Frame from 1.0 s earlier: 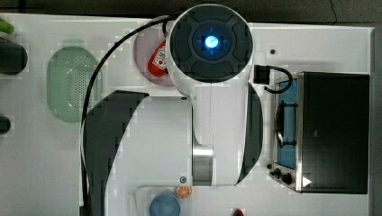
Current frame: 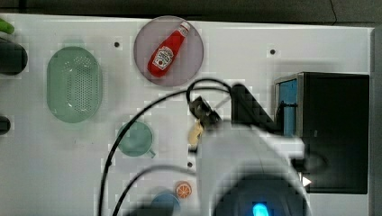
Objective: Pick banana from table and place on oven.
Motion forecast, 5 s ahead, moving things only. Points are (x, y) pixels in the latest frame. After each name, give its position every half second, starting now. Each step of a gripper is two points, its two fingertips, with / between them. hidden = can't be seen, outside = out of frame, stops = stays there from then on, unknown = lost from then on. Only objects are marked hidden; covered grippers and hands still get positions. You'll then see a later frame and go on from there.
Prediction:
peeled toy banana: (199, 132) (199, 132) (199, 132) hidden hidden hidden hidden (226, 110) hidden (350, 149) hidden
gripper: (232, 145)/(205, 111) (216, 141)/(197, 118) (211, 131)/(194, 112) (208, 136)/(192, 118) (205, 136)/(198, 127) (208, 131)/(202, 123) (210, 132)/(200, 120) (227, 130)/(214, 115) (291, 127)/(281, 115) (352, 156)/(341, 146) (372, 160)/(346, 138)

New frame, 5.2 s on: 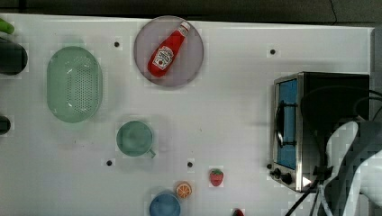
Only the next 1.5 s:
gripper: (371, 154)/(342, 133) (340, 139)/(308, 118) (268, 151)/(233, 116) (203, 159)/(165, 123)

